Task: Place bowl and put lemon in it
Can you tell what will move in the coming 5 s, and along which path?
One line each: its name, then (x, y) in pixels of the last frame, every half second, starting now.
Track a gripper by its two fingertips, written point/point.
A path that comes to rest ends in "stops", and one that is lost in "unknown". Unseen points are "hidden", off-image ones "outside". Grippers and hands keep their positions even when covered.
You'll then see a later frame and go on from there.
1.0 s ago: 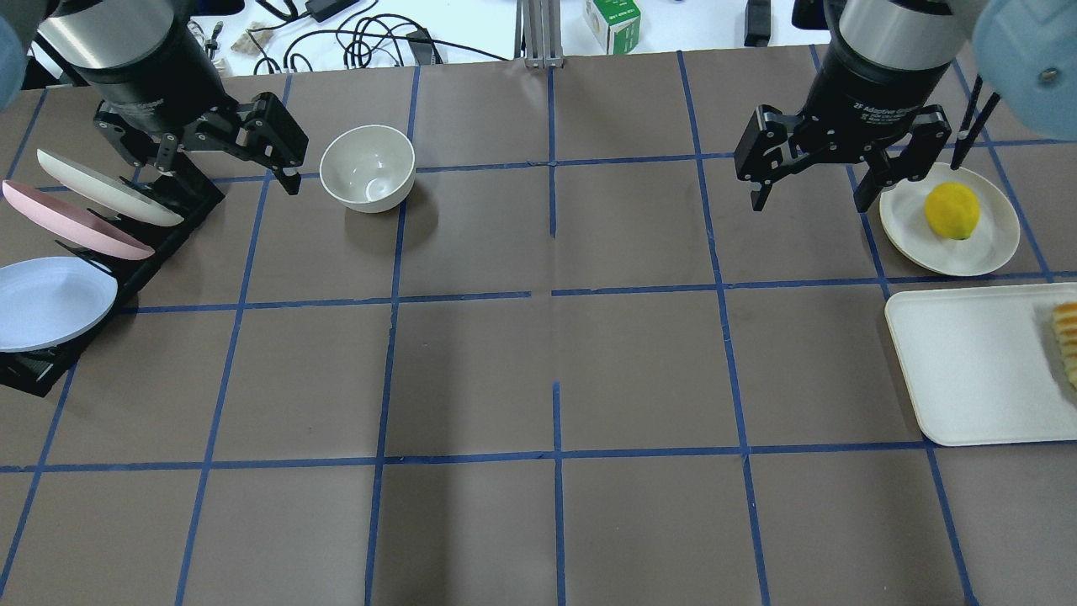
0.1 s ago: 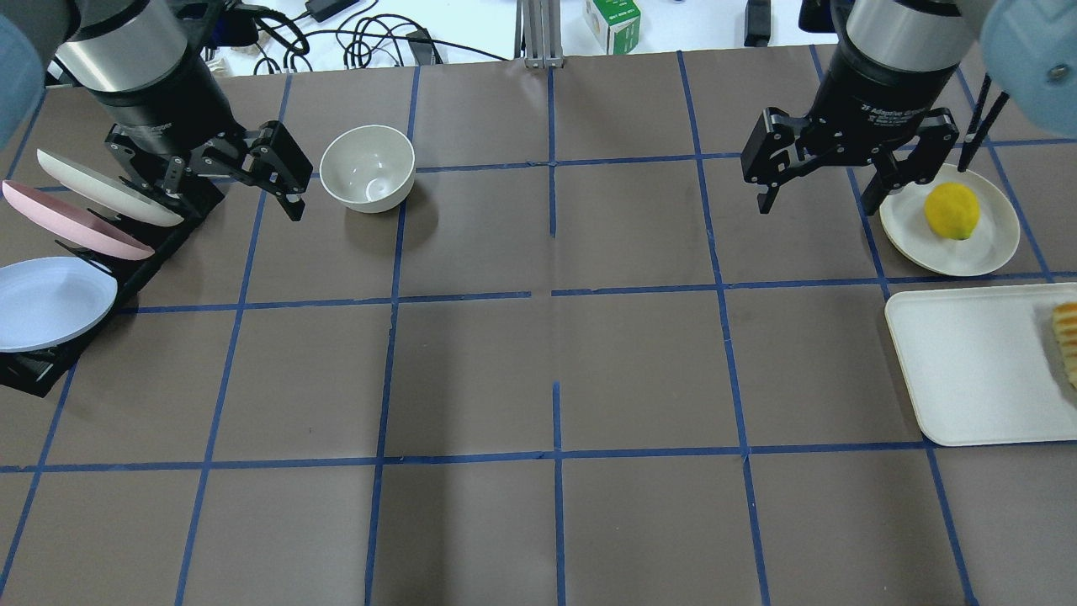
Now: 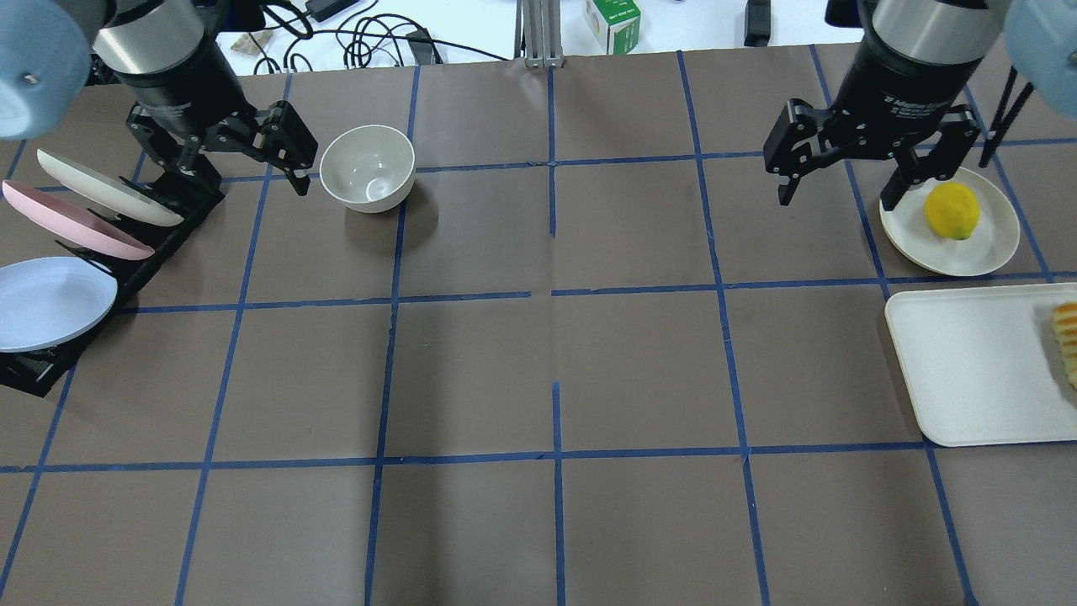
white bowl: (367, 168) (367, 168) (368, 168) (371, 167) (373, 167) (400, 168) (430, 171) (481, 198) (537, 245) (546, 257) (552, 264)
yellow lemon: (952, 210) (952, 210) (952, 210) (952, 210) (952, 210) (959, 207) (965, 204) (959, 195) (907, 186) (798, 190) (697, 196)
robot's left gripper: (224, 186)/(304, 188) (281, 158)/(343, 158) (292, 169)/(346, 167) (323, 183)/(366, 179) (342, 179)/(342, 179) (341, 172)/(341, 172) (376, 174)/(376, 174) (471, 225)/(471, 225) (497, 256)/(497, 256) (510, 265)/(514, 264) (440, 232)/(492, 219)
robot's right gripper: (788, 199)/(883, 204) (881, 178)/(966, 179) (912, 177)/(984, 175) (939, 193)/(1001, 185) (928, 202)/(987, 193) (929, 211)/(987, 203) (945, 210)/(983, 205) (959, 193)/(1001, 190) (894, 178)/(939, 179) (772, 179)/(819, 181) (672, 198)/(718, 201)

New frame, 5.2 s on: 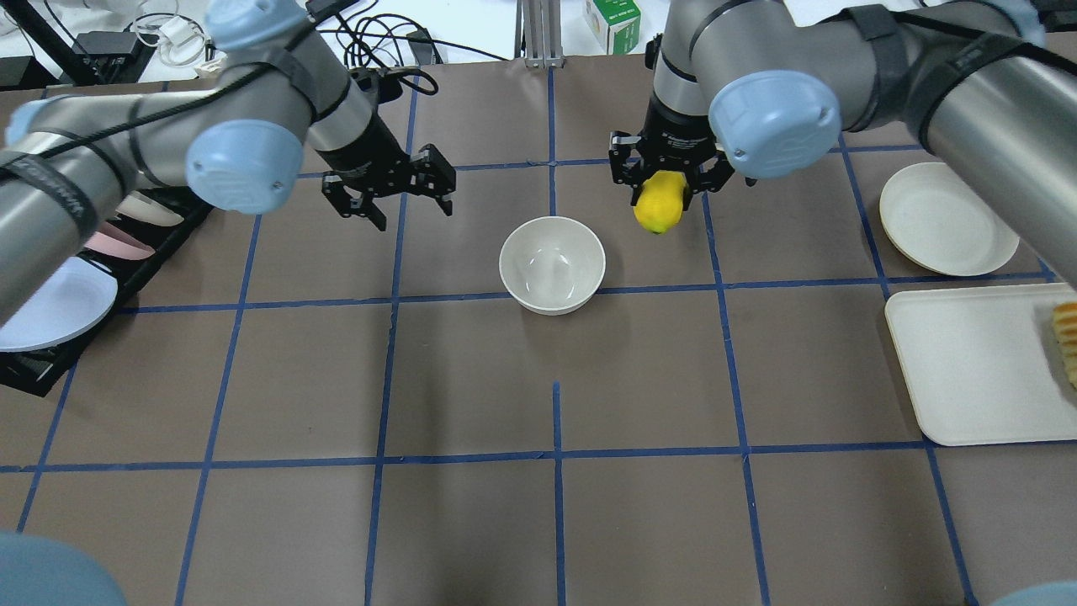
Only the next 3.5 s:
yellow lemon: (660, 200) (611, 213) (556, 252) (550, 268) stops
robot's left gripper: (389, 226)/(448, 211) (260, 227)/(336, 222) (234, 212)/(316, 207) (231, 209)/(314, 204) (227, 197)/(312, 195) (221, 179)/(308, 176) stops
robot's right gripper: (638, 201)/(682, 205) (557, 220)/(598, 224) (535, 254)/(574, 258) (532, 269)/(570, 273) (529, 269)/(578, 273) (542, 241)/(604, 249) (630, 184)/(704, 200) (689, 196)/(775, 210)

